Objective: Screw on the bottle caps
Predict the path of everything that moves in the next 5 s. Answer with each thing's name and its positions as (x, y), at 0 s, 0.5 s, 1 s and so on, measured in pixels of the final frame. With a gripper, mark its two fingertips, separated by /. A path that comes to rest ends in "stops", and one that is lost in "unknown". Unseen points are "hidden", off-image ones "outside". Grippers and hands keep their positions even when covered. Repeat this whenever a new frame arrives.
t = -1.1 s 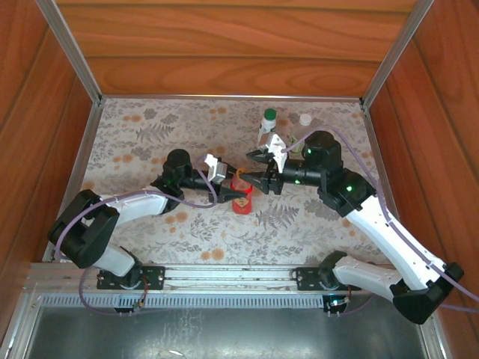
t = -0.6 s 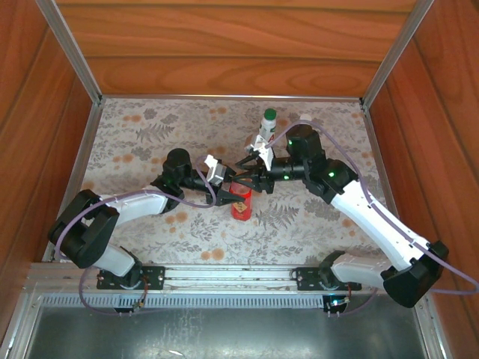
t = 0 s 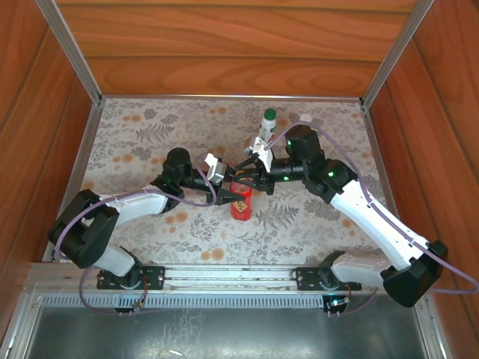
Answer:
red labeled bottle with orange cap: (241, 198) (241, 174) (241, 169) (242, 180) (243, 190) (245, 178) (244, 173) (242, 171) (237, 161) (231, 152) (226, 144)
robot's left gripper: (248, 183)/(245, 199) (245, 157)/(250, 171) (245, 152)/(253, 165) (249, 170)/(250, 185) (250, 177)/(248, 192) (249, 163)/(252, 177) (247, 156)/(253, 170) (247, 156)/(253, 171) (230, 165)/(242, 190) (207, 179)/(224, 200) (205, 178)/(223, 198)
robot's right gripper: (234, 178)/(236, 171) (237, 150)/(243, 145) (243, 145)/(250, 142) (243, 166)/(253, 151) (238, 171)/(242, 164) (240, 158)/(245, 152) (243, 151)/(250, 145) (242, 156)/(252, 147) (241, 152)/(248, 147) (223, 128)/(230, 124) (216, 129)/(231, 120)

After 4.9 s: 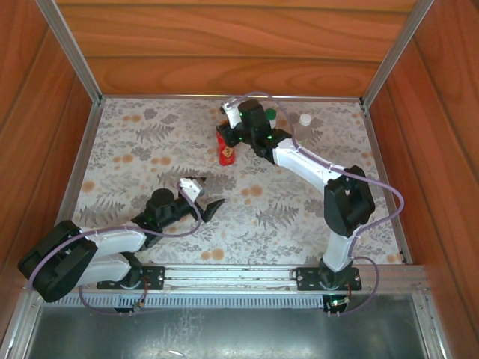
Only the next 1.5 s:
robot's left gripper: (206, 178)/(223, 199) (188, 157)/(210, 173) (144, 155)/(170, 162) (128, 161)/(154, 162)
robot's right gripper: (218, 128)/(229, 121) (227, 120)/(251, 107) (288, 155)/(315, 150) (305, 162)/(330, 162)

